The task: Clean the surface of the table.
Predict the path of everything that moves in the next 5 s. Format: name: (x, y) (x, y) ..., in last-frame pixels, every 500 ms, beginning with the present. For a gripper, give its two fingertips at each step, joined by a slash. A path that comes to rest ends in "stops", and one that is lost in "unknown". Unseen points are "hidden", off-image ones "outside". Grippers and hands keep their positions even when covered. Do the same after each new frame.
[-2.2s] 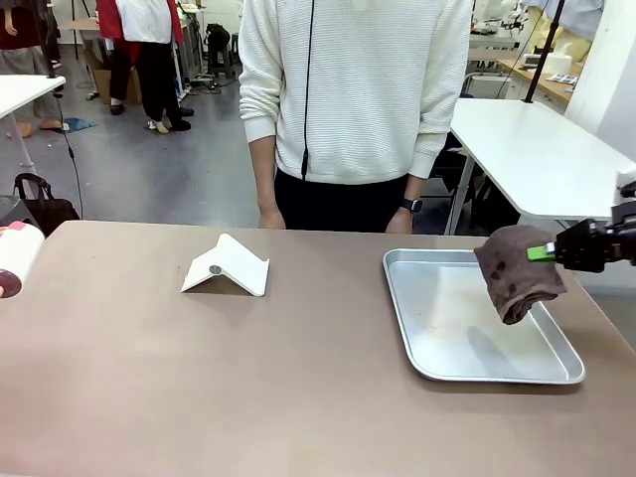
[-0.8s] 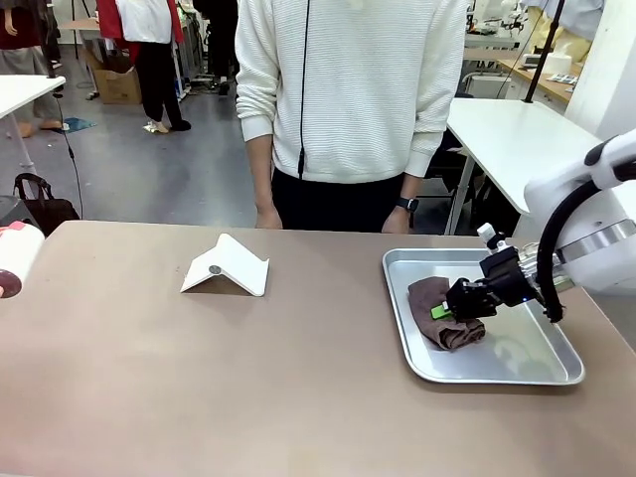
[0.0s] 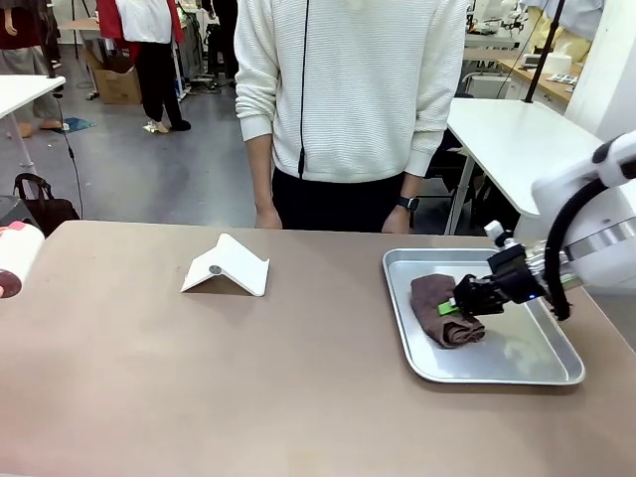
brown cloth: (446, 311) (498, 291) (547, 247) (617, 233) (627, 235) (628, 231) (628, 231) (628, 228) (542, 236) (435, 246) (386, 252)
lint roller with black handle: (10, 257) (10, 257) (10, 257) (10, 257) (10, 257) (10, 257) (10, 257) (15, 241) (75, 237) (149, 236) (188, 232)
robot's left gripper: outside outside outside outside outside outside outside outside outside (103, 202)/(97, 212) (177, 199)/(169, 205)
robot's right gripper: (443, 313)/(441, 312) (494, 292)/(492, 290) (562, 230)/(564, 227) outside outside outside outside outside (609, 210)/(611, 206) (453, 220)/(453, 217) (378, 236)/(377, 234)

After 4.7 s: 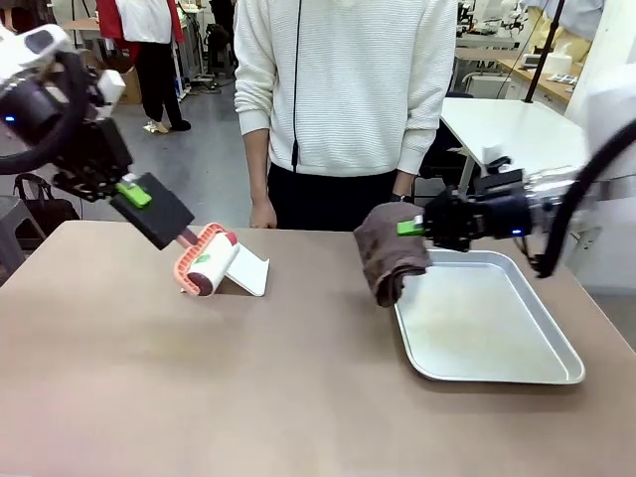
brown cloth: (392, 250) (382, 252) (372, 254) (352, 272) (337, 286) stops
lint roller with black handle: (179, 236) (194, 229) (209, 223) (222, 240) (234, 254) (239, 250) (244, 246) (244, 250) (242, 251) (240, 250) (235, 252)
robot's left gripper: (139, 205)/(132, 213) (184, 196)/(176, 202) (185, 200)/(177, 205) (208, 215)/(199, 220) (220, 234)/(212, 238) (224, 226)/(216, 230) (229, 224)/(220, 229) (230, 230)/(221, 235) (226, 230)/(218, 236) (226, 228)/(214, 236) (227, 227)/(205, 240)
robot's right gripper: (407, 233)/(406, 230) (384, 238)/(383, 235) (377, 238)/(376, 235) (353, 255)/(351, 252) (343, 275)/(341, 273) (351, 278)/(349, 276) (353, 277)/(351, 275) (355, 277)/(353, 275) (354, 278)/(352, 276) (354, 280)/(350, 275) (357, 285)/(346, 271)

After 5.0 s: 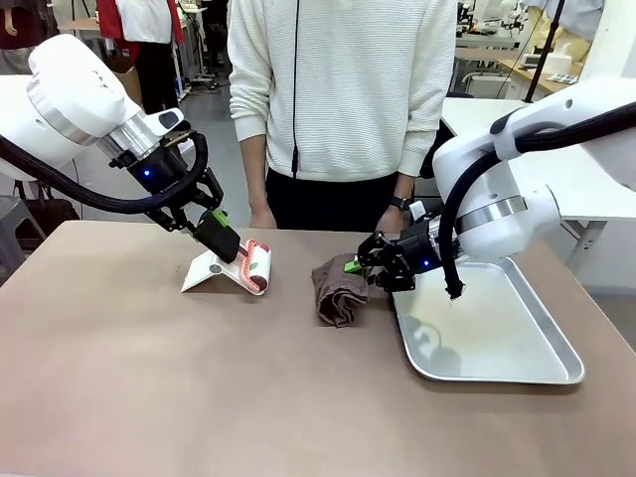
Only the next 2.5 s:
brown cloth: (341, 289) (346, 290) (351, 292) stops
robot's left gripper: (227, 227)/(205, 240) (221, 211)/(184, 233) (201, 203)/(163, 227) (164, 185)/(138, 220) (54, 183)/(56, 232) outside/(28, 228)
robot's right gripper: (357, 285)/(346, 271) (367, 288)/(346, 260) (378, 277)/(357, 245) (421, 257)/(406, 219) (486, 254)/(499, 206) (567, 275)/(604, 223)

